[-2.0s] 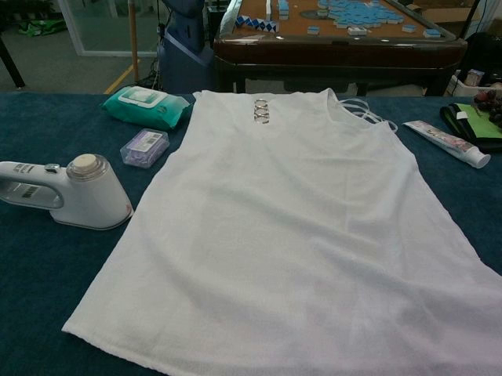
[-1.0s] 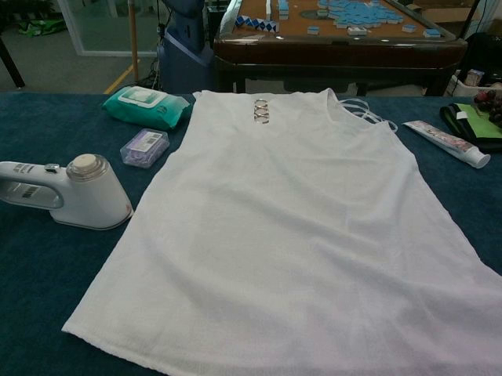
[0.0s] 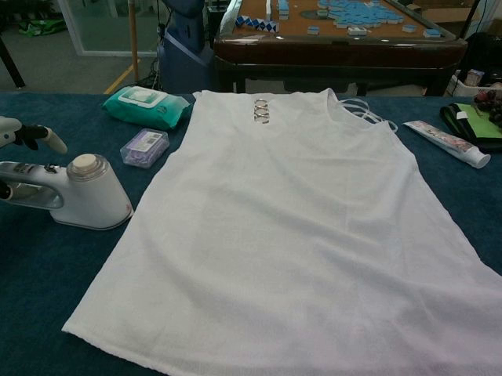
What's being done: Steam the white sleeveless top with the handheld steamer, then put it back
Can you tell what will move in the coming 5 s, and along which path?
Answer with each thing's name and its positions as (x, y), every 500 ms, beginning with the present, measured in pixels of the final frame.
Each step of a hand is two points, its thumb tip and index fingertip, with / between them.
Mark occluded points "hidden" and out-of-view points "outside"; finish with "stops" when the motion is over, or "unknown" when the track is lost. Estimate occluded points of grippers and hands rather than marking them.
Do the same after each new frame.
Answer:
white handheld steamer: (74, 192) (74, 192) (76, 190) (80, 185) (88, 171) (127, 154) (180, 161) (217, 177) (217, 189) (207, 192) (220, 195)
left robot hand: (37, 190)/(65, 152) (47, 192)/(65, 162) (56, 190)/(68, 165) (61, 186)/(74, 159) (66, 170)/(78, 141) (101, 153)/(112, 123) (155, 157)/(164, 125) (197, 173)/(203, 143) (197, 184)/(203, 154) (188, 187)/(194, 158) (200, 189)/(207, 159)
right robot hand: outside outside outside outside outside outside (500, 220)/(439, 185) (429, 310)/(372, 232) (387, 324)/(336, 248) (392, 335)/(340, 255) (398, 340)/(346, 259)

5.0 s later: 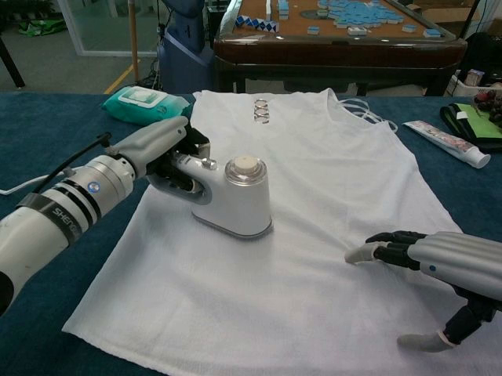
white handheld steamer: (220, 195) (225, 201) (209, 215) (195, 236) (195, 229) (200, 207) (202, 204) (199, 226) (185, 236) (186, 210) (179, 192)
left robot hand: (200, 189)/(207, 159) (206, 193)/(213, 164) (188, 206)/(198, 175) (171, 227)/(185, 195) (171, 220)/(185, 188) (178, 200)/(188, 171) (181, 200)/(190, 172) (176, 219)/(188, 190) (158, 226)/(175, 197) (163, 203)/(176, 176) (160, 186)/(171, 160)
right robot hand: (398, 340)/(346, 259) (397, 338)/(345, 258) (394, 344)/(342, 262) (395, 349)/(343, 266) (398, 352)/(344, 267) (398, 350)/(343, 266) (395, 349)/(340, 266) (395, 352)/(342, 267) (395, 352)/(341, 268) (398, 351)/(344, 267) (399, 350)/(345, 266)

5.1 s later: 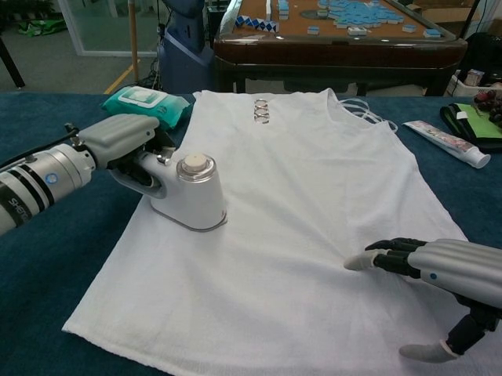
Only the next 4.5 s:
white handheld steamer: (177, 189) (204, 226) (206, 240) (178, 223) (139, 198) (87, 172) (47, 172) (54, 190) (63, 195) (60, 195)
left robot hand: (158, 184)/(169, 157) (180, 217)/(195, 189) (180, 229)/(198, 199) (154, 215)/(171, 187) (117, 193)/(132, 166) (67, 172)/(81, 143) (23, 175)/(35, 147) (31, 192)/(47, 156) (37, 196)/(56, 134) outside
right robot hand: (399, 350)/(345, 266) (400, 353)/(345, 267) (400, 354)/(345, 268) (399, 353)/(344, 267) (402, 320)/(349, 234) (410, 240)/(364, 154) (480, 148)/(439, 68) (498, 156)/(458, 73) (500, 158)/(481, 65) outside

